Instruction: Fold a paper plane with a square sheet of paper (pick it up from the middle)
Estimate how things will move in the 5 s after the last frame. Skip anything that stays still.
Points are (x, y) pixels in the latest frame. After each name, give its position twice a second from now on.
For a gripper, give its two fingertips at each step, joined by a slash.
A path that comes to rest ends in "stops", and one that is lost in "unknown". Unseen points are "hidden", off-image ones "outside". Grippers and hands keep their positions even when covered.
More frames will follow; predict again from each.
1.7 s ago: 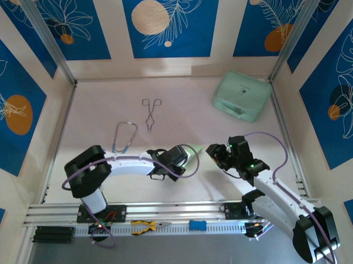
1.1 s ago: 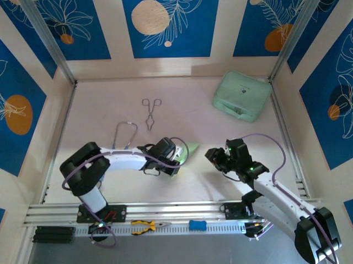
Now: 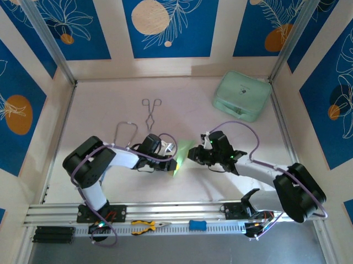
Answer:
robot's right gripper: (187, 155)/(189, 156) (186, 156)/(188, 156) (185, 158)/(187, 158) (184, 156)/(185, 157) (184, 155)/(184, 156) (181, 155)/(181, 155) (183, 157)/(184, 157) stops

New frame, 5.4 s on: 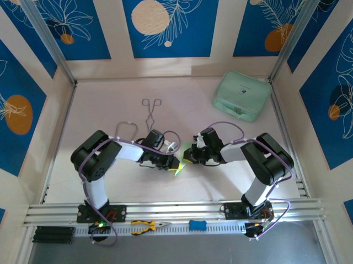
robot's left gripper: (180, 169)/(181, 169) (180, 169)/(180, 169) (179, 171)/(180, 171) (179, 173)/(179, 173) (178, 175)/(178, 175) (175, 176)/(178, 175) (176, 172)/(179, 171) (175, 172)/(178, 171) (178, 170)/(178, 170) (176, 173)/(176, 173) (176, 173)/(177, 173)

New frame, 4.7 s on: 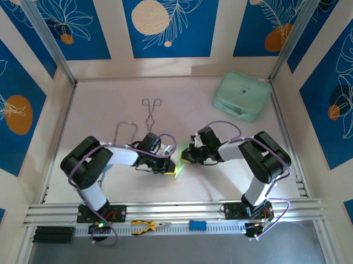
robot's left gripper: (176, 173)/(177, 173) (175, 175)/(176, 175) (173, 176)/(173, 175) (184, 165)/(184, 165) (180, 175)/(180, 174) (174, 183)/(174, 183) (180, 167)/(181, 167) (180, 166)/(181, 166) (180, 168)/(180, 168) stops
robot's right gripper: (182, 158)/(182, 158) (182, 158)/(182, 158) (182, 158)/(182, 158) (182, 158)/(182, 158) (181, 158)/(182, 158) (181, 158)/(181, 159) (181, 158)/(181, 158) (180, 158)/(181, 158) (189, 155)/(190, 156) (187, 162)/(188, 162) (183, 161)/(183, 161)

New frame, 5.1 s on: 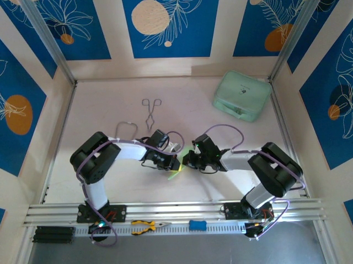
robot's left gripper: (180, 170)/(180, 170) (179, 170)/(179, 170) (178, 171)/(179, 171) (177, 172)/(177, 172) (174, 172)/(175, 172) (185, 165)/(186, 165) (174, 177)/(175, 177) (168, 159)/(170, 159) (171, 164)/(175, 164) (171, 166)/(175, 166) (173, 169)/(177, 169)
robot's right gripper: (184, 162)/(184, 162) (190, 156)/(191, 157) (204, 148)/(205, 148) (193, 151)/(194, 151) (191, 158)/(192, 158) (192, 158)/(192, 158) (191, 158)/(191, 158) (187, 151)/(189, 152) (194, 162)/(197, 164) (189, 166)/(192, 167) (184, 166)/(187, 168)

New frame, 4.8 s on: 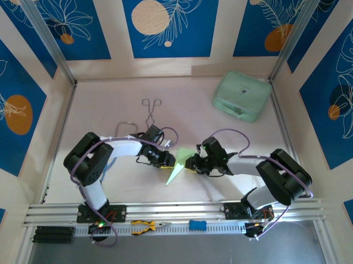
green paper plane: (181, 162) (182, 162) (177, 158) (170, 153) (166, 155) (167, 155) (167, 155) (168, 156) (170, 155) (172, 155) (173, 155)
robot's left gripper: (171, 168)/(175, 167) (175, 171)/(178, 170) (177, 170)/(177, 170) (168, 160)/(168, 160) (161, 163)/(163, 163) (161, 164)/(164, 164) (161, 165)/(164, 166) (161, 165)/(165, 166) (162, 164)/(169, 166) (165, 164)/(174, 165) (165, 164)/(174, 165)
robot's right gripper: (185, 166)/(189, 168) (183, 166)/(186, 167) (184, 164)/(187, 165) (190, 163)/(193, 164) (188, 160)/(191, 162) (187, 160)/(190, 161) (186, 159)/(189, 161) (188, 162)/(191, 163) (193, 159)/(196, 160) (199, 161)/(202, 162) (199, 162)/(202, 164)

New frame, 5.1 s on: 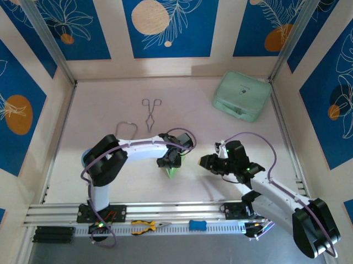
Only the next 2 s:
robot's left gripper: (165, 164)/(174, 165) (165, 162)/(175, 162) (158, 152)/(171, 152) (110, 131)/(131, 129) (94, 130)/(114, 127)
robot's right gripper: (199, 162)/(202, 164) (200, 161)/(204, 163) (207, 155)/(213, 158) (229, 131)/(242, 134) (223, 128)/(236, 127)

